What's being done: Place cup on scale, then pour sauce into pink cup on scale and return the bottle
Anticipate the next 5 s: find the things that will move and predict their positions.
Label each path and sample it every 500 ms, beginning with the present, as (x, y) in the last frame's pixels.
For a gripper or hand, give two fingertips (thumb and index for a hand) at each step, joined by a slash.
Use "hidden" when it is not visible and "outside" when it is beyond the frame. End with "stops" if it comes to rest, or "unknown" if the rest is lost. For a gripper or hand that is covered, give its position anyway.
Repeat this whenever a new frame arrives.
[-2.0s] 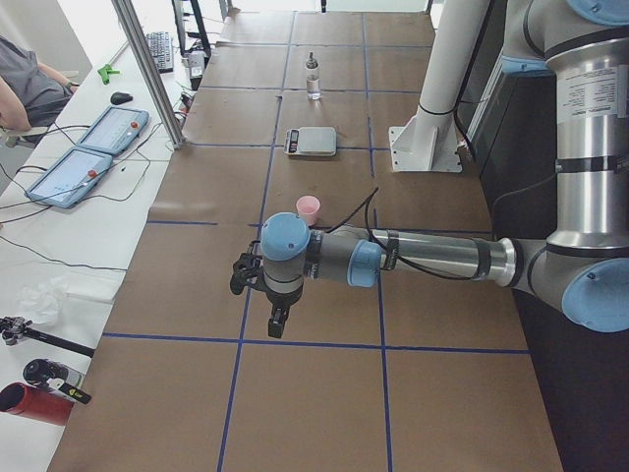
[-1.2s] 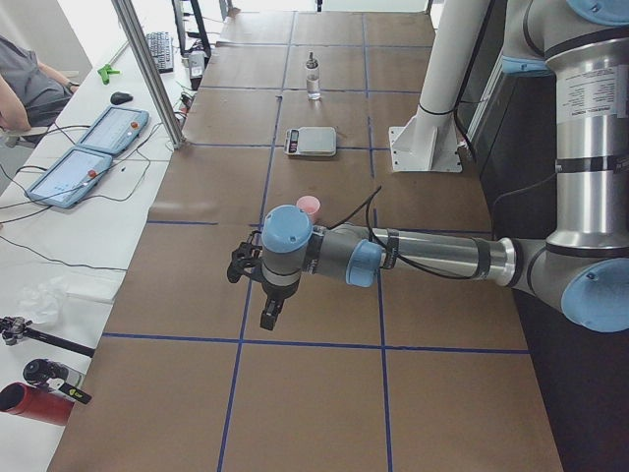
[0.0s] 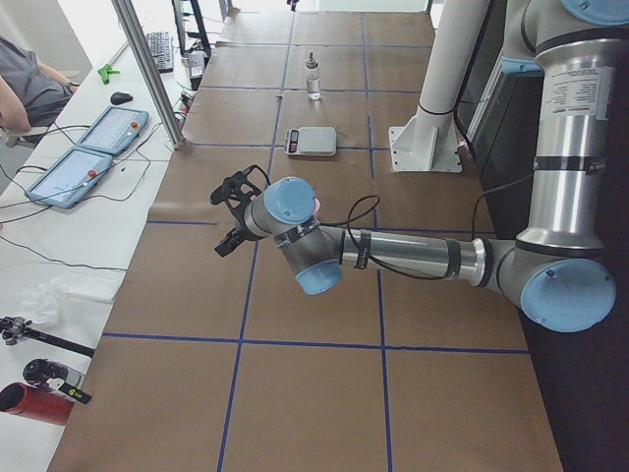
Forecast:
pink cup: (308, 210) (308, 210) (308, 210) (308, 210) (308, 210) (308, 210) (308, 208) (307, 190) (307, 156) (307, 123) (310, 125)
robot's left gripper: (224, 245)/(249, 222) (261, 218)/(279, 192) (284, 220)/(294, 195) (296, 228)/(302, 206) (302, 226)/(307, 207) (307, 224)/(311, 210) (308, 214)/(308, 213) (301, 200)/(302, 200) (292, 158)/(292, 157) (305, 128)/(305, 127) (312, 128)/(312, 127)

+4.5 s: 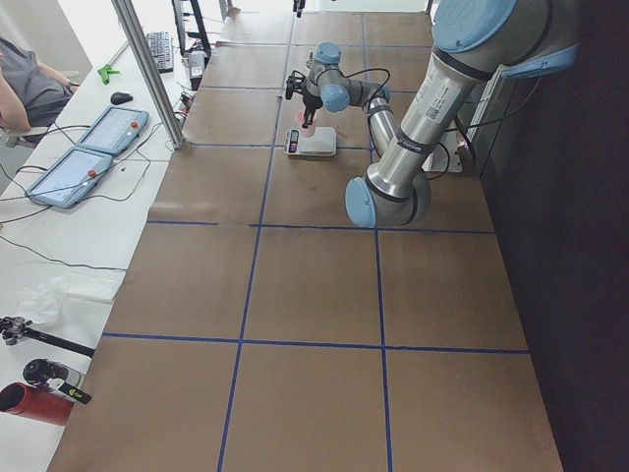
robot's left gripper: (305, 128)/(305, 128) (312, 128)/(312, 127) (312, 132)/(312, 130) (311, 132)/(313, 124) (291, 133)/(298, 116) (243, 174)/(261, 160) (209, 278)/(232, 255) (248, 327)/(264, 294) (254, 330)/(270, 297) stops
robot's right gripper: (299, 21)/(295, 15) (299, 20)/(295, 15) (299, 20)/(295, 15) (299, 20)/(295, 15) (298, 19)/(295, 14) (298, 21)/(295, 16) (303, 37)/(302, 32) (321, 53)/(321, 46) (332, 76)/(332, 66) (326, 92)/(325, 82) (318, 89)/(317, 78)

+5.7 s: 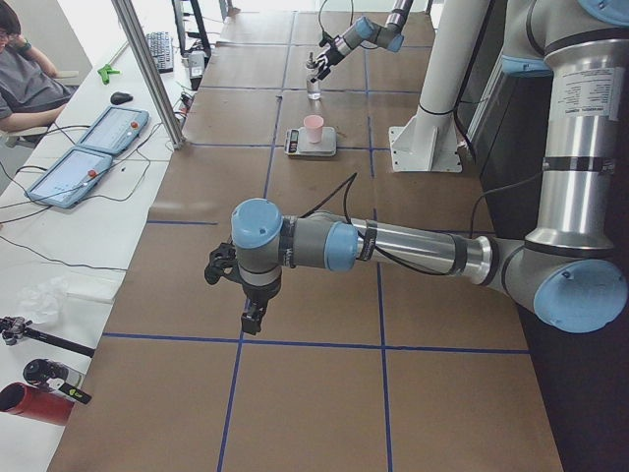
clear glass sauce bottle: (313, 79) (311, 77) (310, 75) (309, 71) (309, 66) (305, 65) (299, 67) (299, 75) (300, 82) stops
person's hand with wristwatch: (9, 39)/(3, 35) (22, 40)/(17, 36) (35, 40)/(30, 36) (38, 39)/(34, 34) (36, 37)/(33, 31) (38, 15)/(42, 7) (37, 11)/(40, 2) stops
robot's left gripper: (257, 328)/(272, 295) (257, 328)/(272, 295) (257, 329)/(272, 295) (257, 329)/(273, 296) (265, 336)/(278, 302) (276, 342)/(286, 307) stops
robot's right gripper: (311, 83)/(311, 73) (309, 83)/(309, 72) (305, 80)/(306, 72) (305, 76)/(304, 68) (307, 74)/(302, 64) (304, 74)/(298, 64) (298, 77)/(291, 65) (298, 86)/(290, 72) (301, 94)/(293, 82) (302, 91)/(294, 82) (300, 87)/(292, 79)

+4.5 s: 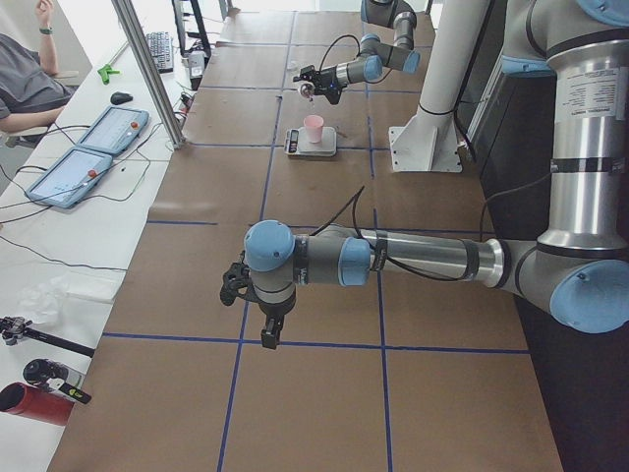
person's hand with wristwatch: (38, 7)/(40, 0) (38, 6)/(39, 0) (36, 6)/(36, 0) (32, 4)/(30, 0) (27, 5)/(23, 0) (19, 7)/(17, 0) (13, 14)/(10, 8) (6, 24)/(4, 17) (3, 29)/(0, 23) stops
robot's right gripper: (302, 92)/(294, 82) (300, 87)/(292, 79) (299, 87)/(292, 79) (299, 87)/(292, 79) (299, 87)/(292, 79) (299, 86)/(292, 78) (299, 89)/(292, 78) (303, 95)/(295, 81) (308, 96)/(301, 82) (309, 94)/(305, 84) (309, 83)/(305, 75)

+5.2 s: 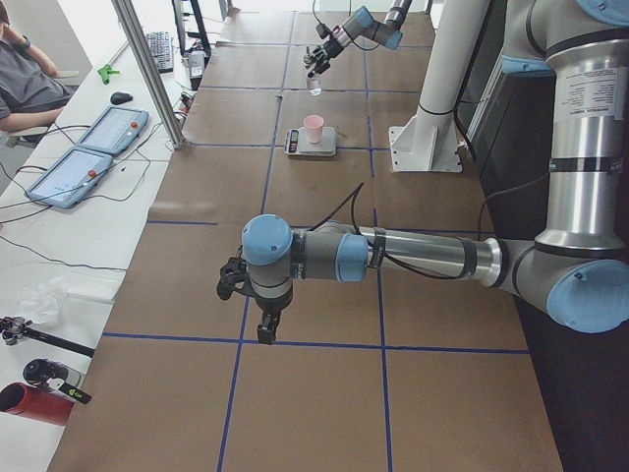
robot's right gripper: (308, 78)/(305, 71) (307, 77)/(304, 69) (306, 77)/(304, 70) (307, 80)/(304, 73) (308, 83)/(305, 75) (309, 84)/(305, 74) (310, 84)/(306, 73) (313, 84)/(309, 73) (321, 82)/(316, 72) (328, 75)/(322, 65) (319, 65)/(313, 55)

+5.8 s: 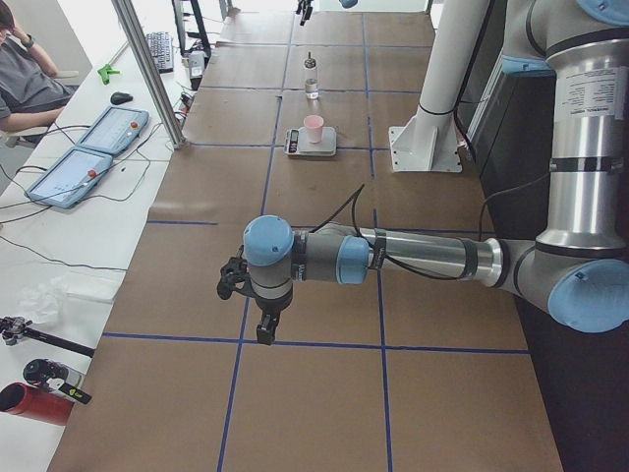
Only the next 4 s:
robot's left gripper: (270, 337)/(282, 302) (270, 338)/(282, 303) (270, 338)/(282, 304) (270, 340)/(282, 305) (273, 342)/(285, 307) (275, 343)/(286, 308) (279, 345)/(290, 310) stops
robot's right gripper: (302, 29)/(298, 18) (306, 12)/(304, 2) (320, 13)/(319, 4) (322, 14)/(322, 5) (325, 15)/(324, 7) (327, 17)/(327, 8) stops

